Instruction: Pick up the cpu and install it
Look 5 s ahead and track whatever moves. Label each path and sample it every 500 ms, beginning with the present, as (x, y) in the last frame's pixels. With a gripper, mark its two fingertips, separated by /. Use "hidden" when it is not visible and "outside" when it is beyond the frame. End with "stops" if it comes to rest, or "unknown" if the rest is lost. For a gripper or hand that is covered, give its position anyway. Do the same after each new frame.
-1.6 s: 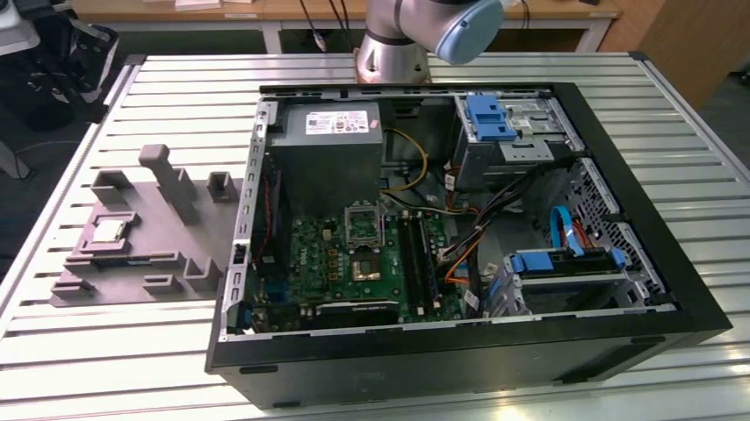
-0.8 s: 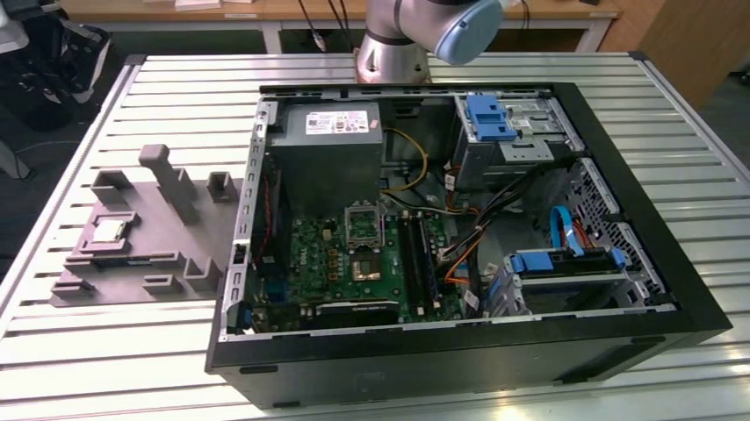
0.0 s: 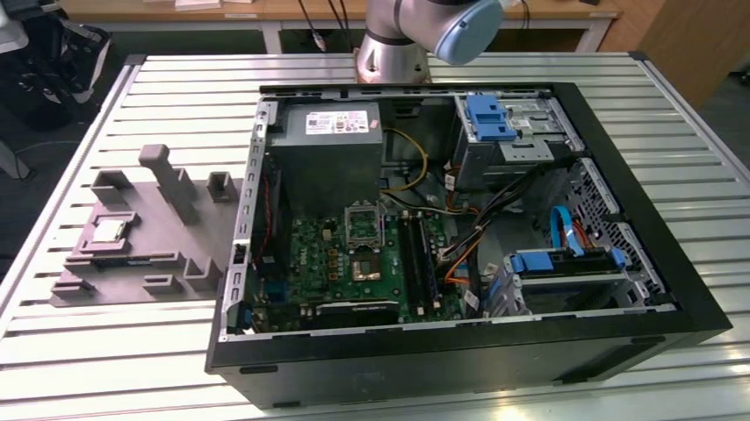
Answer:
gripper: (94, 127)/(93, 127) (87, 127)/(87, 127) (75, 128)/(75, 128) (66, 128)/(66, 128) (57, 129)/(57, 129) (55, 130)/(55, 130) (49, 129)/(49, 129) (44, 130)/(43, 130) stops

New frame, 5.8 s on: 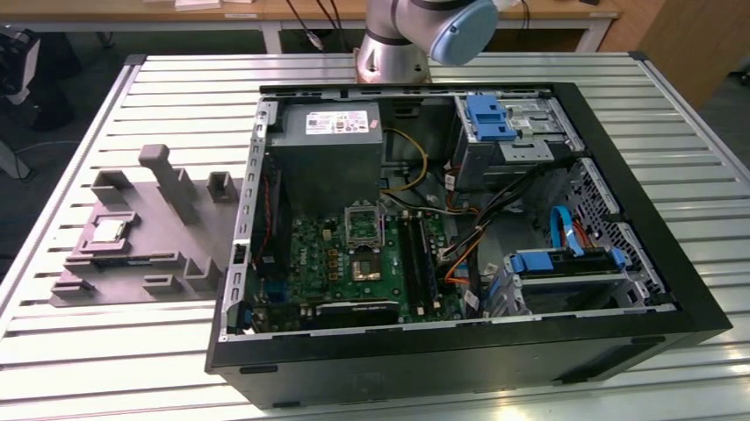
gripper: (34, 130)/(33, 130) (28, 130)/(27, 130) (27, 130)/(26, 130) (26, 130)/(26, 130) (28, 130)/(24, 130) (39, 129)/(11, 131) (45, 127)/(1, 130) (49, 128)/outside stops

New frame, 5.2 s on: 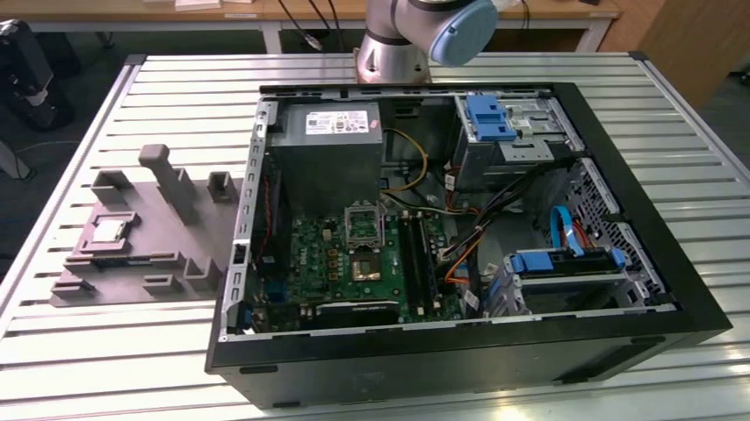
gripper: (52, 130)/outside (53, 131)/outside (54, 132)/(1, 136) (55, 133)/(2, 137) (56, 134)/(3, 138) (57, 136)/(4, 139) (58, 137)/(6, 141) (59, 138)/(7, 142) (59, 139)/(8, 143) (60, 140)/(8, 144) (63, 144)/(12, 148)

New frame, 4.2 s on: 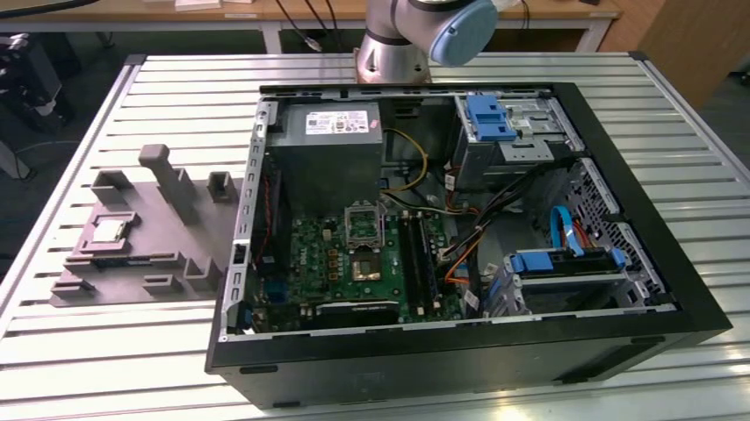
gripper: (60, 139)/(8, 143) (62, 143)/(11, 146) (64, 144)/(13, 148) (64, 145)/(14, 149) (67, 148)/(16, 151) (68, 149)/(18, 153) (69, 150)/(19, 154) stops

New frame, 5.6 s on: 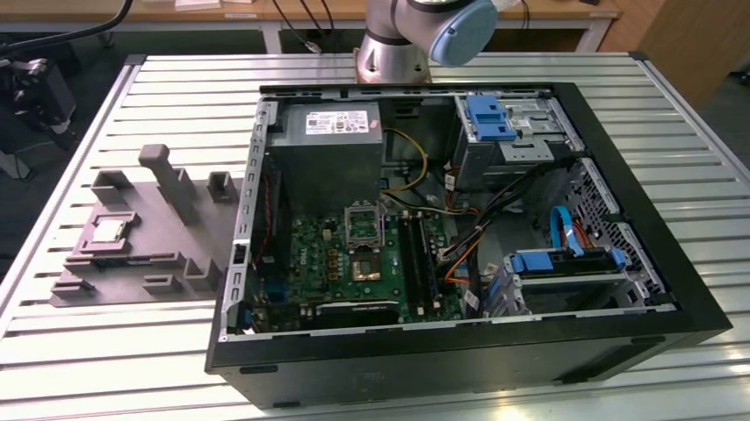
gripper: (73, 155)/(24, 159) (74, 156)/(25, 160) (75, 157)/(26, 160) (76, 158)/(27, 162) (78, 161)/(29, 165) (80, 163)/(32, 167) (82, 165)/(34, 169) (83, 167)/(36, 171) stops

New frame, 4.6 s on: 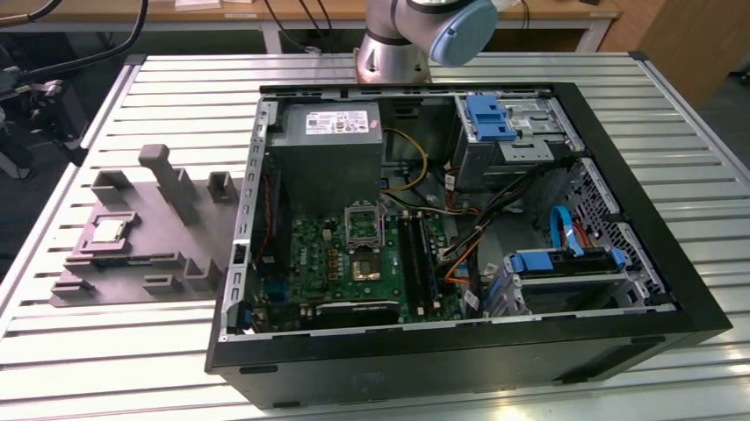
gripper: (85, 169)/(38, 173) (86, 170)/(39, 174) (88, 173)/(42, 177) (91, 177)/(44, 181) (94, 184)/(47, 188) (96, 189)/(51, 192) (97, 190)/(52, 194) (98, 190)/(52, 194) (97, 190)/(52, 194) (99, 192)/(54, 196) (103, 198)/(59, 200)

